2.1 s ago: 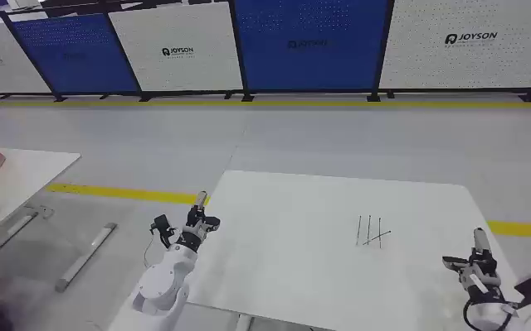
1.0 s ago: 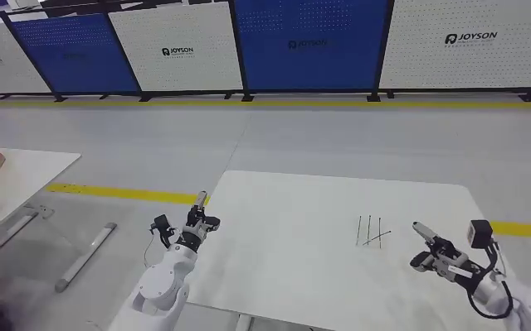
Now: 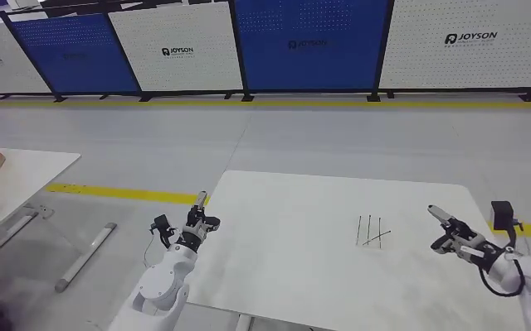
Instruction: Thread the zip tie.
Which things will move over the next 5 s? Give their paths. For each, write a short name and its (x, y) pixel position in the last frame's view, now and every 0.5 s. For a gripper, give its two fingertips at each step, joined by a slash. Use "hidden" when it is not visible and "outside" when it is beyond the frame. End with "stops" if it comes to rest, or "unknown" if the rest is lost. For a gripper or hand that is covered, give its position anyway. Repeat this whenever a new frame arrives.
robot's right gripper: (429, 207)/(434, 241) (399, 212)/(421, 243) (394, 214)/(416, 244) (396, 221)/(411, 244) (391, 222)/(403, 244) (398, 220)/(401, 241) (400, 220)/(399, 243) (400, 219)/(399, 243) (400, 219)/(399, 243) (400, 206)/(411, 232) (395, 210)/(408, 236)

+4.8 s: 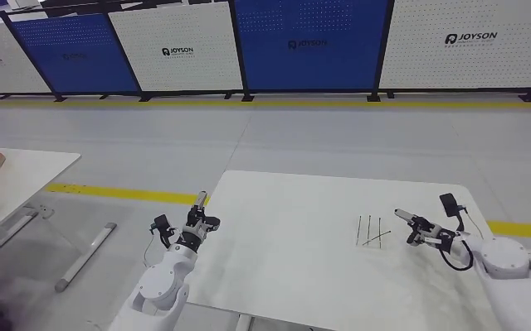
robot's right gripper: (395, 210)/(408, 236) (388, 212)/(404, 238) (383, 215)/(401, 238) (383, 221)/(394, 235) (383, 224)/(390, 234) (386, 229)/(386, 229) (392, 222)/(393, 222) (394, 223)/(394, 223) (390, 223)/(390, 223) (396, 225)/(396, 225) (402, 223)/(402, 223)

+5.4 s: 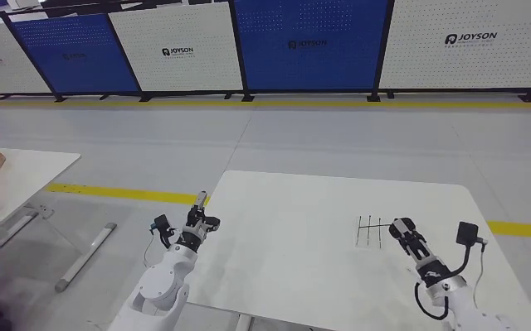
black zip tie: (377, 226) (365, 212) (347, 211) (347, 211) (343, 213) (329, 216) (319, 220) (315, 223) stops
robot's left gripper: (213, 217)/(203, 189) (213, 217)/(203, 189) (213, 217)/(203, 189) (234, 214)/(229, 193) (259, 231)/(266, 212) (284, 246)/(294, 230) (290, 248)/(300, 229) (307, 244)/(318, 224) (309, 235)/(317, 213) (310, 231)/(317, 210) (316, 223)/(319, 215)
robot's right gripper: (393, 219)/(393, 219) (380, 203)/(380, 203) (359, 202)/(359, 202) (359, 202)/(359, 202) (359, 201)/(359, 201) (337, 208)/(337, 208) (331, 211)/(331, 211) (323, 215)/(323, 216) stops

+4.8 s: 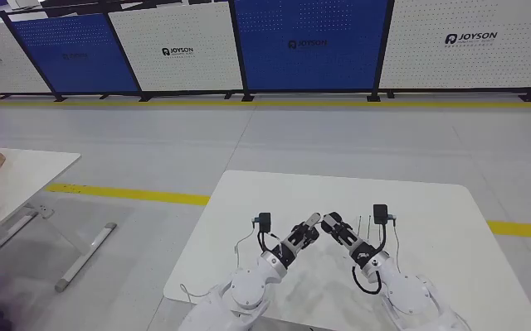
black zip tie: (313, 225) (312, 225) (312, 226) (308, 224) (299, 217) (290, 210) (280, 198) (276, 193) (285, 208) (292, 224) (294, 228)
robot's left gripper: (312, 227)/(318, 212) (315, 222)/(317, 215) (315, 219)/(315, 219) (311, 219)/(311, 219) (305, 220)/(305, 220) (293, 206)/(293, 206) (286, 200)/(286, 200) (260, 182)/(260, 182) (292, 210)/(292, 210) (290, 217)/(290, 217) (294, 229)/(294, 229)
robot's right gripper: (323, 215)/(323, 216) (323, 215)/(323, 216) (323, 215)/(323, 216) (333, 213)/(338, 224) (353, 213)/(356, 228) stops

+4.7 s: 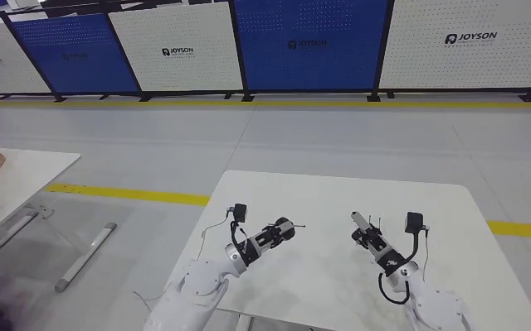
robot's right gripper: (353, 213)/(356, 228) (353, 213)/(356, 228) (352, 214)/(356, 229) (364, 203)/(392, 221) (369, 200)/(399, 217) (356, 219)/(393, 224) (358, 217)/(395, 222) (353, 217)/(389, 219) (349, 219)/(384, 223) (345, 221)/(379, 223) (349, 224)/(378, 228)

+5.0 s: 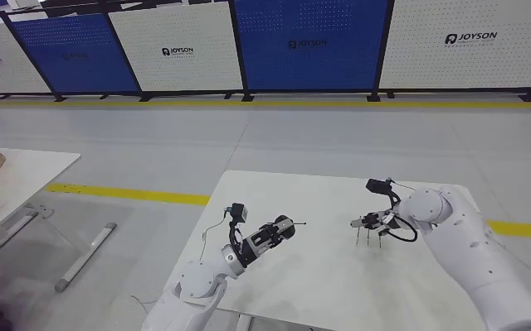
robot's right gripper: (349, 224)/(378, 228) (358, 226)/(379, 230) (360, 228)/(378, 231) (361, 230)/(374, 232) (362, 230)/(371, 232) (364, 231)/(367, 232) (365, 230)/(365, 230) (366, 227)/(367, 227) stops

